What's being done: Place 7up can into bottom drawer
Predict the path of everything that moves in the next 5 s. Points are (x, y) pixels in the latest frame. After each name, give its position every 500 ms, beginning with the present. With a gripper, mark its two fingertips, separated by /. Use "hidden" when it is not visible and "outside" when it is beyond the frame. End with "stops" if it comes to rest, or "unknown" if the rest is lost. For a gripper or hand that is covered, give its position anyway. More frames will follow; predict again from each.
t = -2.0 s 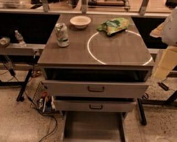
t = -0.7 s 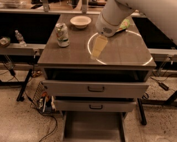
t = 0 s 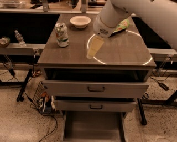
7up can: (62, 35) (62, 35) (62, 35) (63, 34) (63, 34) (73, 41) (82, 53) (93, 65) (97, 68) (102, 87) (108, 100)
robot gripper with yellow fingers: (89, 57)/(90, 37) (74, 52)/(77, 31) (66, 47)/(69, 28) (60, 42)/(63, 28) (55, 36)/(58, 27) (65, 43)/(68, 33) (74, 55)/(79, 44) (85, 68)/(89, 55) (89, 70)/(93, 58) (94, 90)/(99, 77) (101, 103)/(104, 90)

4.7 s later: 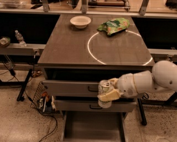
7up can: (105, 94) (109, 103) (110, 110) (108, 117) (109, 124) (108, 125) (105, 127) (104, 129) (103, 128) (101, 125) (101, 123)
robot gripper with yellow fingers: (98, 97)/(101, 84) (102, 106)/(105, 93) (103, 113)/(106, 102) (102, 119)/(106, 110) (103, 125)/(106, 117) (102, 126)/(105, 117) (100, 128)/(103, 120) (98, 130)/(102, 123) (98, 130)/(103, 122) (96, 127)/(102, 120) (96, 125)/(103, 116)

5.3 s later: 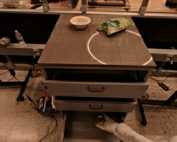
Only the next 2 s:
7up can: (100, 122) (103, 125) stops
robot gripper with yellow fingers: (96, 125)/(103, 115) (95, 131)/(109, 114) (98, 134)/(113, 117) (104, 136)/(121, 120) (110, 139)/(129, 123)

